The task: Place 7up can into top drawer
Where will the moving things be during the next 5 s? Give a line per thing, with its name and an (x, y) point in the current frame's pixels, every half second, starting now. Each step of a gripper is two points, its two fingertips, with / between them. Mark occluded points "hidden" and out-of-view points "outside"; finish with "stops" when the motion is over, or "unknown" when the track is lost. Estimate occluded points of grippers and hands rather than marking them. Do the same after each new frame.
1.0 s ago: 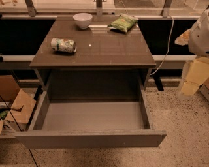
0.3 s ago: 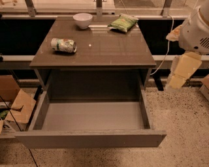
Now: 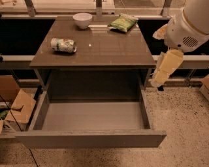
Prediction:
robot gripper: (155, 85)/(154, 36) (137, 78)/(136, 34) (128, 75)/(128, 33) (109, 69)/(111, 30) (100, 65)/(101, 28) (93, 61)/(95, 26) (83, 57)/(90, 26) (75, 56)/(84, 28) (68, 55)/(78, 30) (64, 56)/(74, 32) (61, 56)/(70, 34)

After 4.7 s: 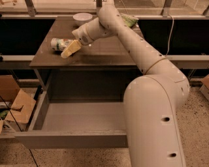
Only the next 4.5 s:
7up can: (64, 45) (64, 45) (64, 46) (67, 48) (73, 50) (81, 69) (89, 87) (92, 100) (93, 106) (93, 106)
robot gripper: (63, 56)/(73, 32) (60, 56)/(69, 35) (61, 53)/(67, 37) (65, 50)/(68, 39) (71, 51)/(74, 39) (79, 68)/(82, 57) (88, 86)/(91, 75) (91, 98)/(94, 89) (92, 104)/(95, 95) (91, 104)/(95, 96)

